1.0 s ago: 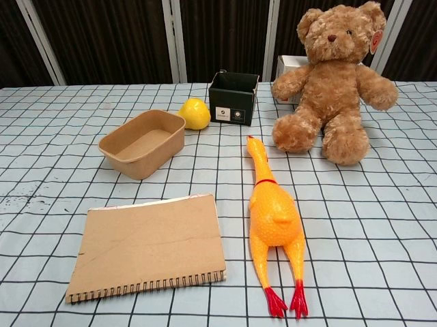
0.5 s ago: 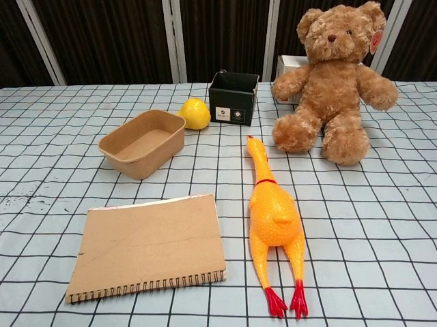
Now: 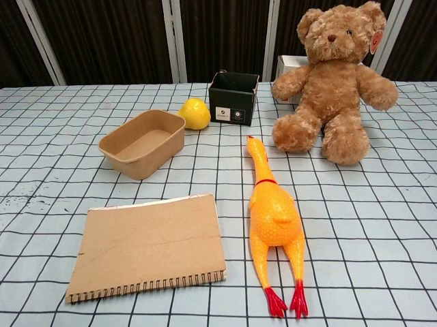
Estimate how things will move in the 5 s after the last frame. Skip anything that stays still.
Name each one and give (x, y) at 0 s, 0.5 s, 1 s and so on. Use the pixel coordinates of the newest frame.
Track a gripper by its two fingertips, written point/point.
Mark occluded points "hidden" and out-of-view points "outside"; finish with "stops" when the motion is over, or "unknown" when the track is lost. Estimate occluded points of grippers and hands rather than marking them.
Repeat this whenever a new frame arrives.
black gripper with orange tips: outside outside outside (387, 101)/(389, 85) (371, 99)/(374, 85) (370, 97)/(373, 88) (375, 99)/(377, 93) (383, 93)/(383, 87) stops

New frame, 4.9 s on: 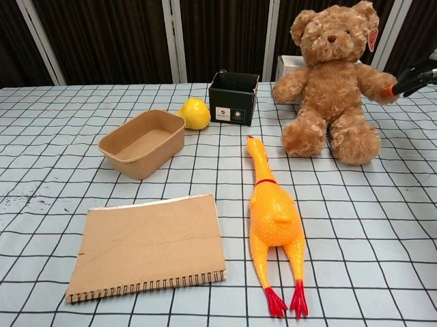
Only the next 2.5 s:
black gripper with orange tips: (382, 92)/(382, 86) (382, 100)/(382, 93) (375, 99)/(376, 92) (378, 102)/(376, 82) outside outside

